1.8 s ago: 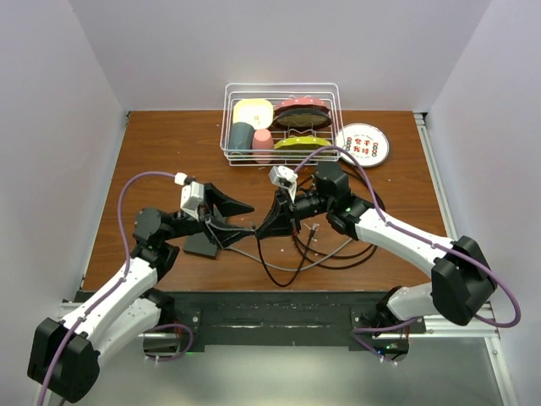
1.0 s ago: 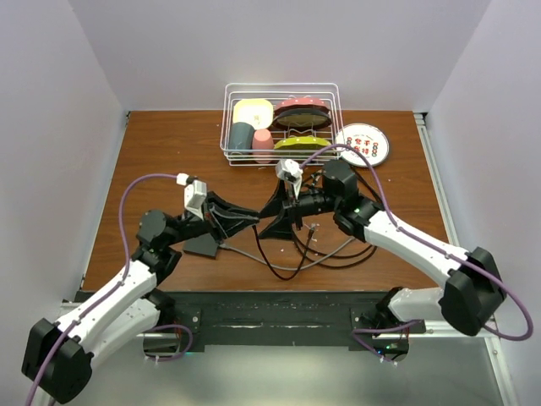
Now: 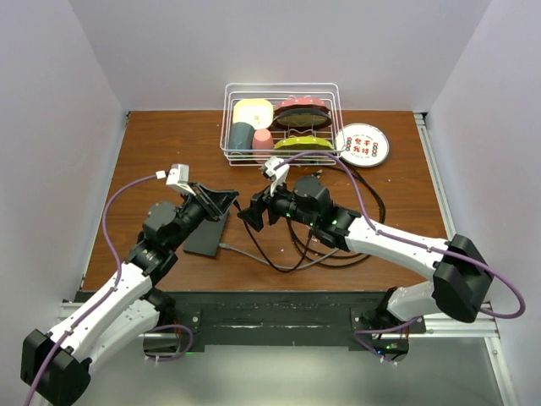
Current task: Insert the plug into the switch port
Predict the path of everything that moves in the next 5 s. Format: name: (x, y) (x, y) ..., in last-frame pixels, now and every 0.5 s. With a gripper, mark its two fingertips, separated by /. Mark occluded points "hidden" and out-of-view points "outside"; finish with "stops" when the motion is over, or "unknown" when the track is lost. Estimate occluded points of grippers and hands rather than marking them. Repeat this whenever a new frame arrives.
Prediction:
short black cable: (276, 244) (276, 244) (278, 244) (283, 246) (286, 253) (285, 252) (282, 245) (277, 243) stops
robot's left gripper: (235, 191)/(236, 191) (233, 190)/(234, 190) (217, 183)/(238, 186) (228, 187)/(245, 203) (250, 206)/(255, 220) (254, 215)/(254, 216) (242, 199)/(243, 199) (231, 192)/(231, 192) (230, 194)/(230, 194) (230, 194)/(230, 194) (219, 199)/(239, 192)
robot's right gripper: (238, 214)/(254, 197) (232, 203)/(233, 203) (240, 202)/(240, 202) (251, 211)/(251, 210) (252, 224)/(252, 224) (253, 226)/(252, 224) (254, 217)/(259, 192) (242, 204)/(259, 184) (235, 207)/(247, 195) (236, 207)/(242, 201) (237, 205)/(237, 205)

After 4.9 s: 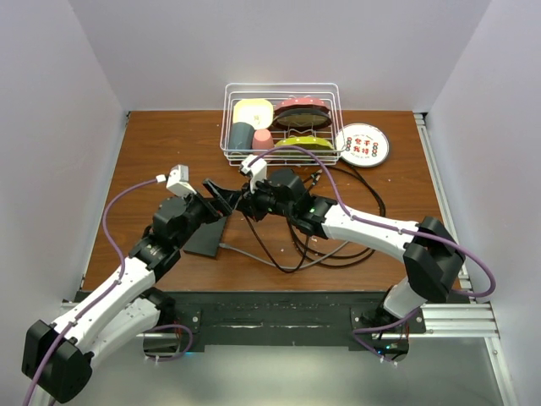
short black cable: (276, 243) (276, 244) (275, 251) (273, 259) (270, 261) stops
robot's left gripper: (220, 198)/(239, 191) (211, 197)/(232, 188) (182, 210)/(204, 196) (176, 228)/(196, 213) (181, 227)/(199, 213) (184, 225)/(201, 213) (186, 226)/(201, 215) stops
robot's right gripper: (237, 205)/(237, 205) (241, 206)/(241, 206) (246, 219)/(246, 219) (241, 238)/(241, 238) (241, 242)/(241, 242) (235, 241)/(235, 241) (235, 241)/(235, 241) (234, 242)/(234, 242) (233, 241)/(233, 241) stops

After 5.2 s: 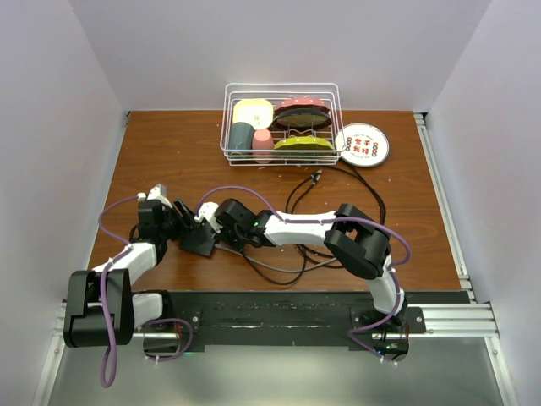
robot's left gripper: (188, 225)/(201, 218) (189, 224)/(198, 219) (190, 222)/(198, 218) (191, 220)/(198, 216) (190, 218)/(197, 215) (188, 218)/(196, 213) (185, 218)/(196, 211) (172, 219)/(192, 207) (166, 199)/(189, 188) (170, 202)/(193, 191) (171, 205)/(194, 194)
robot's right gripper: (229, 242)/(229, 242) (229, 242)/(229, 242) (228, 241)/(228, 241) (225, 240)/(225, 240) (223, 238)/(223, 238) (222, 237)/(222, 237) (216, 239)/(219, 235) (208, 228)/(228, 206) (252, 192)/(279, 182) (279, 189)/(304, 188) (286, 208)/(299, 209)

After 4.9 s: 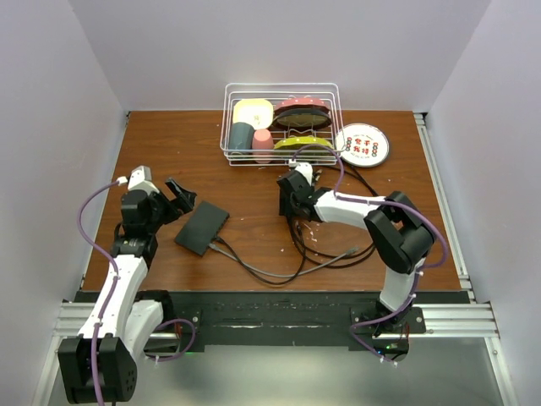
long black cable: (336, 219) (335, 217) (328, 227) (330, 228) (330, 226) (329, 225) (329, 226) (327, 228) stops
robot's left gripper: (171, 204)/(194, 194) (172, 205)/(195, 195) (174, 207)/(196, 197) (175, 208)/(197, 197) (177, 211)/(199, 201) (178, 210)/(199, 201) (180, 207)/(202, 199) (195, 197)/(213, 199) (222, 203)/(229, 214) (237, 212)/(237, 214) (236, 209)/(236, 209)
robot's right gripper: (285, 208)/(300, 208) (284, 205)/(284, 205) (266, 237)/(266, 237) (260, 225)/(277, 215) (275, 212)/(291, 209) (280, 205)/(280, 205) (279, 204)/(279, 204) (260, 210)/(260, 210) (247, 223)/(247, 223) (247, 224)/(247, 224) (246, 220)/(253, 201)

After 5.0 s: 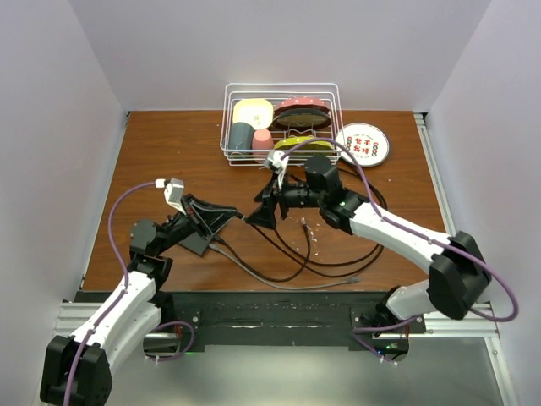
robot's left gripper: (236, 209)/(236, 209) (227, 200)/(227, 200) (225, 200)/(225, 200) (225, 200)/(225, 200) (225, 200)/(226, 200) (226, 199)/(226, 199) (226, 200)/(226, 200) (226, 200)/(226, 200) (226, 200)/(226, 200) (215, 199)/(230, 195) (202, 193)/(223, 186)
robot's right gripper: (246, 220)/(253, 201) (241, 215)/(258, 191) (238, 217)/(251, 200) (237, 218)/(246, 206) (234, 211)/(239, 206) (236, 209)/(236, 209) (231, 213)/(241, 203) (234, 210)/(237, 206) (235, 209)/(235, 208) (236, 209)/(237, 208) (240, 211)/(241, 210)

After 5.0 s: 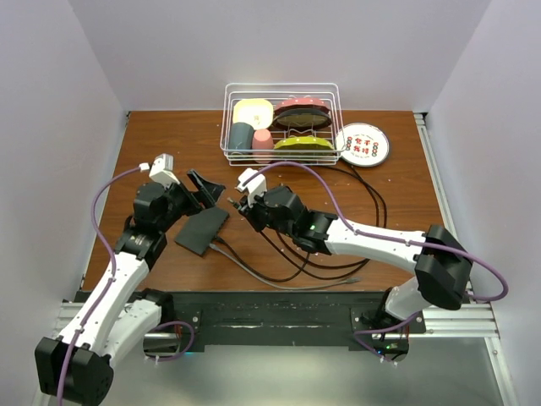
robot's left gripper: (201, 193)/(222, 186) (180, 202)/(202, 191) (183, 222)/(203, 211) (184, 222)/(203, 212) stops
robot's right gripper: (240, 210)/(241, 209) (245, 215)/(245, 214) (243, 227)/(244, 227) (241, 231)/(242, 230) (238, 237)/(238, 236) (236, 240)/(236, 239) (233, 239)/(234, 238) stops

